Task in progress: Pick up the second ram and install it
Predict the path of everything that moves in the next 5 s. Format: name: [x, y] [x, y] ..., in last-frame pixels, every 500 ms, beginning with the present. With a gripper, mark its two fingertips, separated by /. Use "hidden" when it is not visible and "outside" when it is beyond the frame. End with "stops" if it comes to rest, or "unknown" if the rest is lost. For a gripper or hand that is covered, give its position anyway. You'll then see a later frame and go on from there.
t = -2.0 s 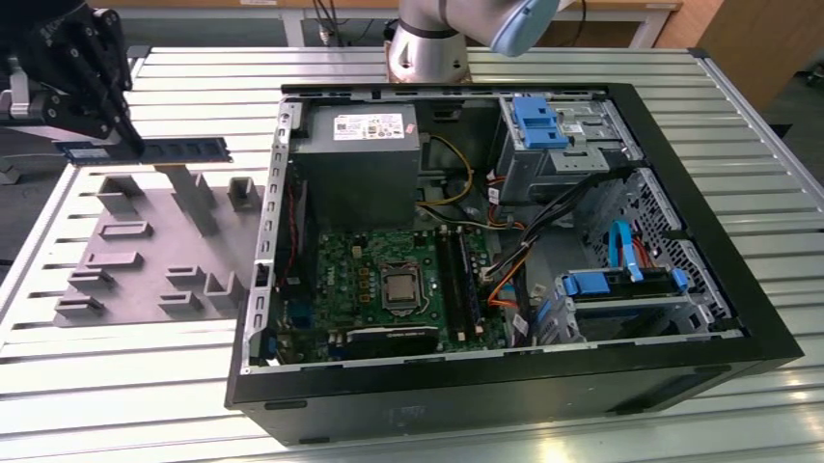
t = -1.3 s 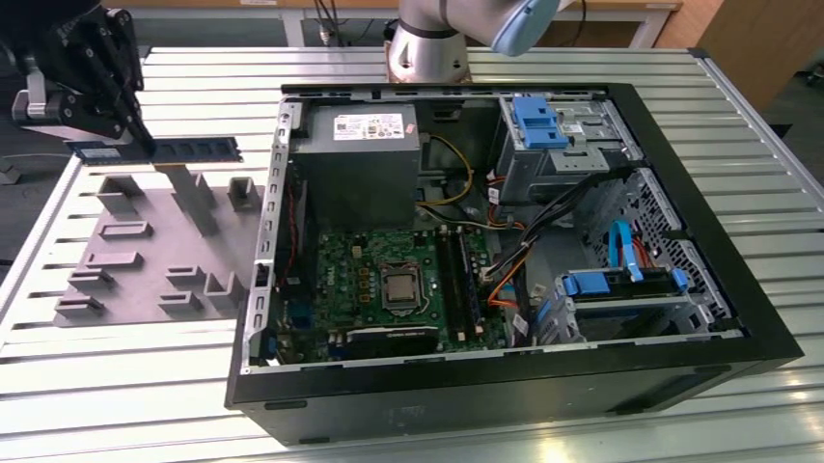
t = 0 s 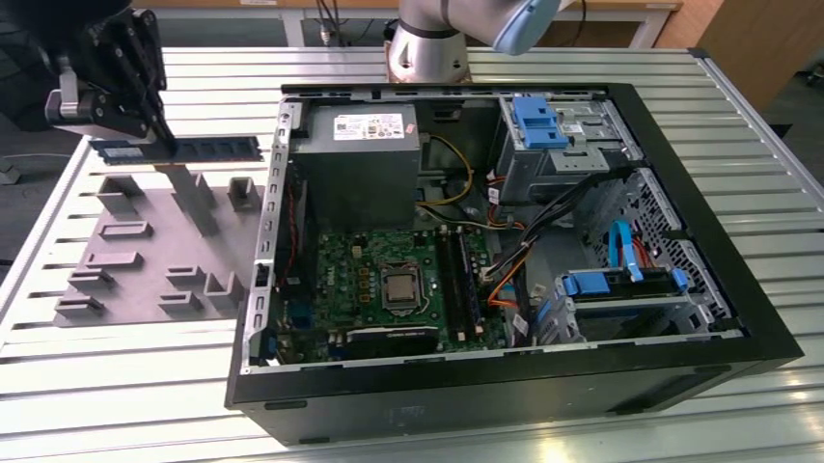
blue RAM stick: [176, 150] [185, 150] [192, 150] [200, 150] [206, 150] [211, 149] [218, 149] [224, 149] [230, 149] [235, 149] [241, 149]
gripper: [161, 171]/[160, 175] [170, 171]/[168, 175] [178, 171]/[177, 174] [185, 170]/[184, 174] [191, 170]/[190, 174] [197, 170]/[196, 173] [203, 169]/[202, 173] [208, 169]/[208, 173] [214, 169]/[214, 172] [220, 169]/[219, 172] [226, 168]/[225, 172]

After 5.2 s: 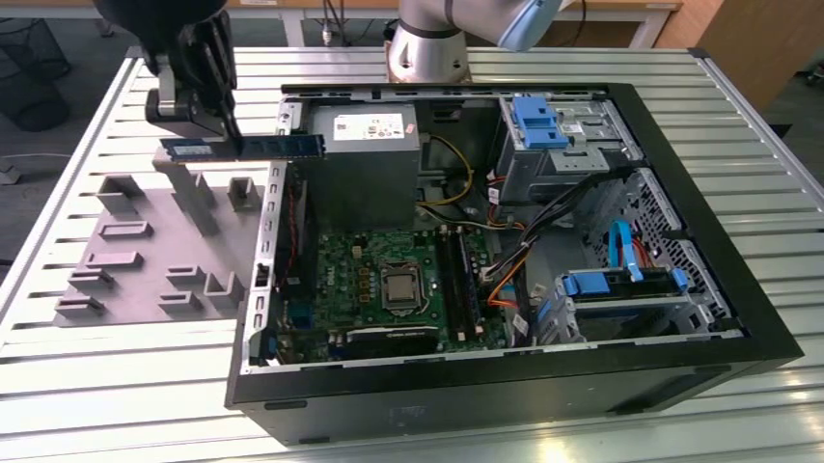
blue RAM stick: [243, 149] [248, 149] [253, 148] [258, 148] [263, 148] [267, 148] [272, 148] [277, 148] [282, 148] [286, 147] [291, 147]
gripper: [228, 168]/[227, 172] [233, 168]/[232, 172] [237, 168]/[236, 171] [242, 167]/[241, 171] [247, 167]/[246, 171] [252, 167]/[251, 171] [257, 167]/[256, 170] [262, 166]/[261, 170] [266, 166]/[266, 170] [271, 166]/[270, 170] [275, 166]/[274, 169]

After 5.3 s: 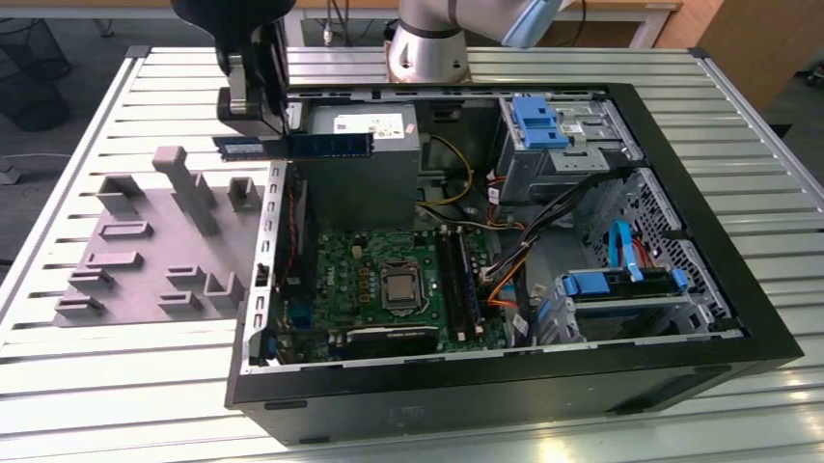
blue RAM stick: [294, 147] [298, 147] [302, 147] [305, 147] [309, 147] [313, 147] [317, 147] [321, 147] [325, 147] [329, 147] [333, 147]
gripper: [277, 166]/[277, 169] [281, 165]/[281, 169] [286, 165]/[285, 169] [289, 165]/[289, 169] [293, 165]/[293, 169] [297, 165]/[296, 168] [301, 164]/[300, 168] [304, 164]/[304, 168] [308, 164]/[308, 168] [312, 164]/[312, 168] [316, 164]/[316, 167]

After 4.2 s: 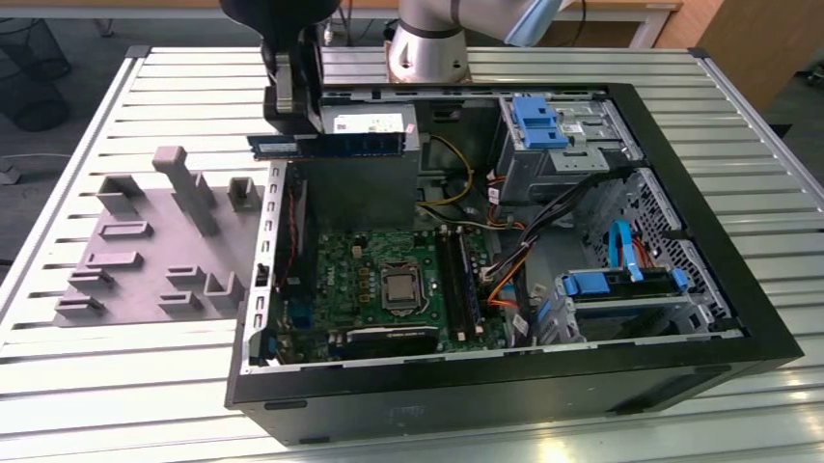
blue RAM stick: [327, 147] [331, 147] [334, 147] [337, 147] [341, 145] [343, 145] [346, 145] [348, 145] [350, 145] stops
gripper: [310, 164]/[310, 168] [314, 164]/[314, 167] [318, 164]/[317, 167] [321, 164]/[321, 167] [323, 163]/[323, 167] [326, 163]/[326, 167] [328, 163]/[328, 167] [330, 163]/[330, 167] [333, 163]/[333, 166] [336, 163]/[336, 166] [340, 163]/[340, 166]

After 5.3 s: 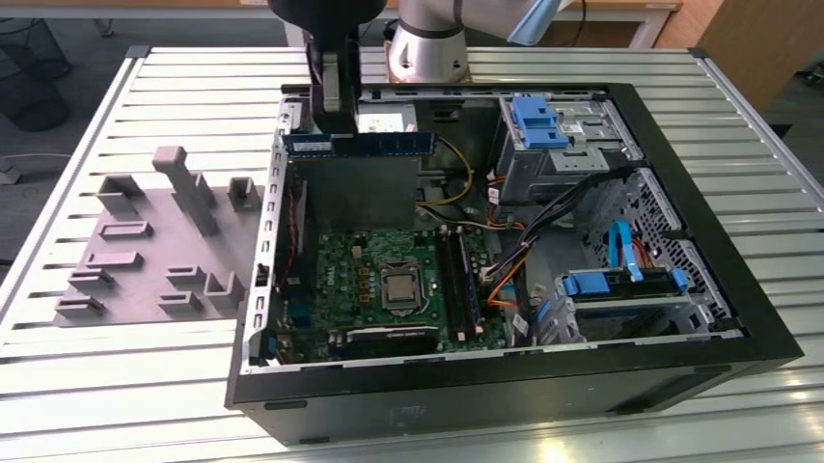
blue RAM stick: [359, 145] [365, 145] [377, 145] [393, 144] [417, 144] [438, 143] [449, 143] stops
gripper: [343, 162]/[343, 166] [348, 162]/[348, 166] [356, 162]/[356, 165] [377, 161]/[377, 164] [402, 159]/[402, 163] [421, 158]/[421, 162] [432, 158]/[433, 161] stops

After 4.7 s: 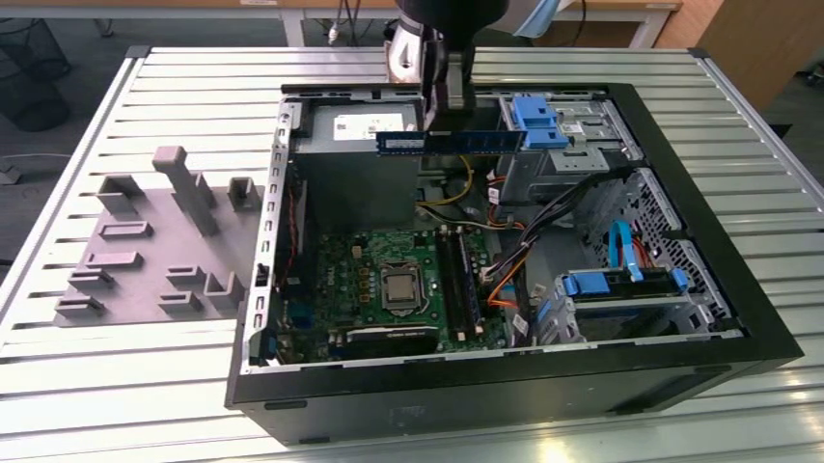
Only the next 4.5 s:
blue RAM stick: [451, 143] [451, 144] [452, 146] [452, 148] [452, 149] [451, 151] [451, 153] [450, 155] stops

